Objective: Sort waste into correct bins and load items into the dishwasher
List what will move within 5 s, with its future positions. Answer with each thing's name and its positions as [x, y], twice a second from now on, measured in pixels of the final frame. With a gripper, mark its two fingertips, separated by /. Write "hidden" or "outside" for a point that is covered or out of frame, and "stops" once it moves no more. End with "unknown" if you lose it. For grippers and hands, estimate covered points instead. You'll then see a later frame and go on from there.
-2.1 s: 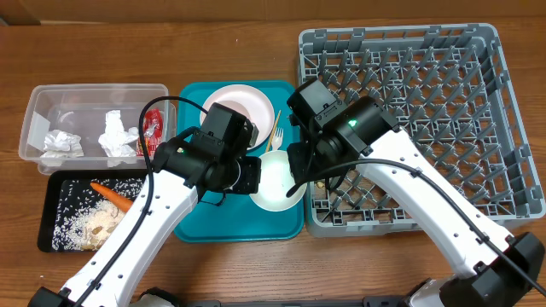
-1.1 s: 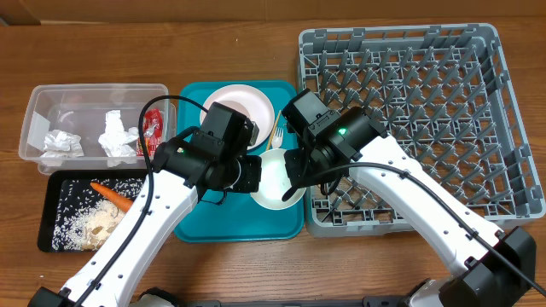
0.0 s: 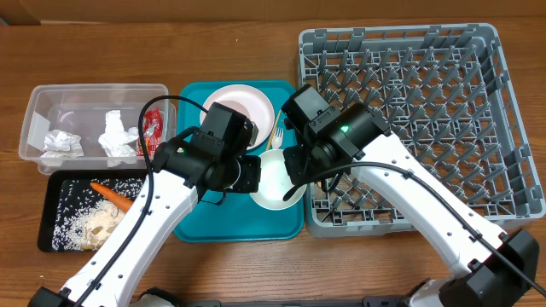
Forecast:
white bowl: [277, 179] [277, 179] [277, 179] [277, 179] [277, 179] [277, 179] [277, 179] [278, 178] [279, 177] [280, 176] [318, 131]
robot's left gripper: [253, 179]/[254, 179] [253, 179]/[254, 179] [253, 179]/[254, 179] [253, 178]/[255, 178] [253, 178]/[254, 178] [253, 178]/[254, 178] [253, 178]/[254, 178] [253, 178]/[254, 178] [253, 178]/[254, 178] [244, 175]/[269, 175] [206, 130]/[252, 132]
robot's right gripper: [293, 175]/[305, 173] [297, 176]/[304, 174] [298, 177]/[305, 175] [299, 177]/[305, 176] [298, 177]/[306, 175] [298, 178]/[307, 176] [297, 173]/[304, 171] [295, 173]/[306, 170] [302, 174]/[304, 174] [303, 174]/[304, 174] [313, 148]/[313, 148]

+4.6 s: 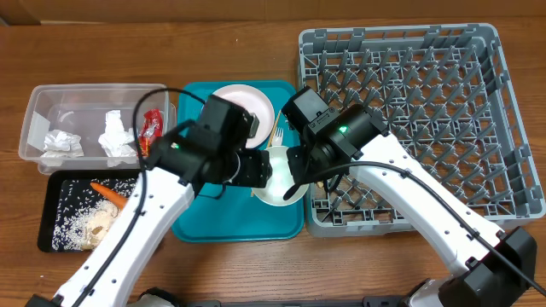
white bowl: [280, 176] [327, 120] [375, 64] [412, 21] [409, 35] [406, 49] [396, 58] [378, 60] [378, 64] [377, 61] [376, 58]
robot's left gripper: [241, 170]/[269, 172] [200, 131]/[248, 132] stops
robot's right gripper: [306, 172]/[306, 172] [318, 138]/[319, 138] [394, 69]/[394, 69] [435, 43]/[435, 43] [426, 51]/[426, 51] [418, 64]/[418, 64] [410, 68]/[410, 68] [389, 69]/[389, 69] [389, 73]/[390, 73] [382, 73]/[389, 74] [372, 80]/[382, 80]

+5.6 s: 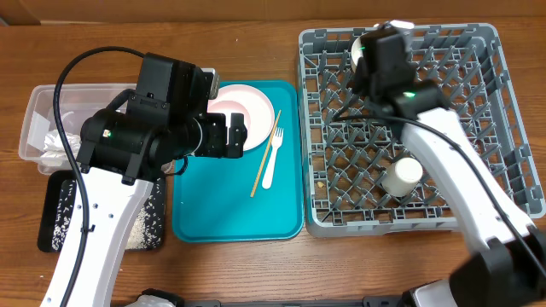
white bowl: [375, 57] [375, 57] [375, 57] [393, 54] [396, 50] [392, 61] [376, 78] [352, 96] [346, 97] [342, 99] [340, 101]
robot's right gripper: [372, 68]/[387, 70] [400, 58]/[418, 66] [390, 63]/[405, 71] [404, 70]/[404, 70] [416, 55]/[416, 55] [405, 71]/[405, 71] [375, 77]/[375, 77] [349, 93]/[367, 87] [336, 100]/[369, 87] [333, 88]/[379, 86] [376, 101]/[418, 114]

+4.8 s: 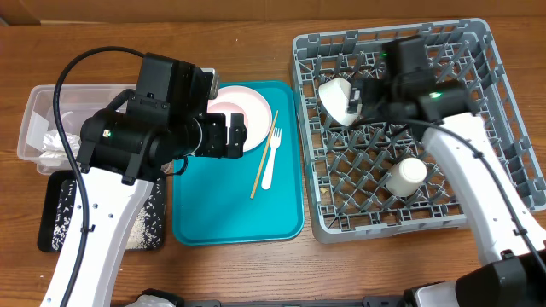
small pink bowl: [225, 125] [225, 125] [225, 125] [225, 125] [226, 125] [231, 125] [250, 105] [283, 75] [316, 82] [324, 89] [332, 92]
robot's left gripper: [197, 133]/[245, 134] [199, 120]/[247, 122] [195, 118]/[242, 115] [196, 118]/[236, 112] [193, 124]/[221, 118] [207, 133]/[217, 131] [215, 121]/[216, 121] [260, 76]/[260, 76] [295, 86]/[295, 86] [299, 90]/[299, 90] [313, 94]/[314, 94]
robot's right gripper: [355, 97]/[398, 104] [381, 108]/[423, 122] [381, 109]/[423, 123] [381, 109]/[423, 123] [381, 109]/[422, 123] [381, 109]/[423, 123] [381, 109]/[423, 123] [381, 109]/[423, 123] [381, 109]/[423, 123] [355, 102]/[376, 110] [346, 99]/[364, 104]

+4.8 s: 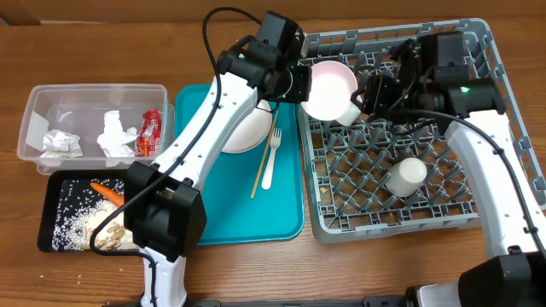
small pink bowl: [329, 90] [336, 94] [343, 98] [398, 74] [452, 49] [431, 60] [409, 68] [399, 87] [398, 91] [396, 93] [394, 97]
robot's left gripper: [306, 91]/[307, 91] [315, 95]/[317, 95] [315, 95]/[322, 95] [284, 91]/[323, 91] [274, 89]/[312, 88] [272, 88]/[310, 87] [271, 88]/[310, 87] [271, 88]/[310, 87] [261, 88]/[299, 86] [254, 88]/[292, 85] [236, 90]/[275, 85]
robot's right gripper: [351, 99]/[369, 105] [353, 99]/[371, 103] [365, 104]/[365, 104] [432, 76]/[432, 76] [469, 68]/[469, 68] [443, 71]/[443, 71] [426, 73]/[429, 73] [396, 79]/[420, 73] [385, 82]/[410, 71] [397, 66]/[436, 61] [370, 116]/[413, 115]

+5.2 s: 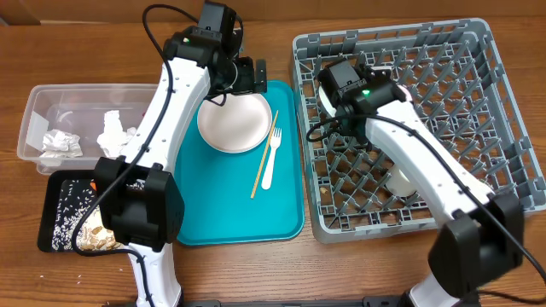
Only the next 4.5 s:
pale pink plate: [235, 119] [235, 119] [235, 119] [237, 119] [240, 119] [235, 110] [233, 104] [245, 99] [267, 99] [282, 102]
robot's left gripper: [225, 90]/[264, 85] [208, 103]/[246, 94] [187, 108]/[219, 97] [197, 114]/[215, 109] [203, 117]/[209, 115] [200, 118]/[200, 118] [199, 110]/[199, 110] [202, 105]/[202, 105] [227, 102]/[227, 102] [245, 102]/[245, 102]
robot's right gripper: [362, 121]/[406, 123] [382, 114]/[432, 123] [382, 114]/[432, 124] [382, 115]/[432, 125] [382, 113]/[431, 124] [381, 112]/[431, 123] [358, 113]/[406, 121] [310, 117]/[352, 117] [300, 112]/[340, 112] [296, 105]/[329, 105]

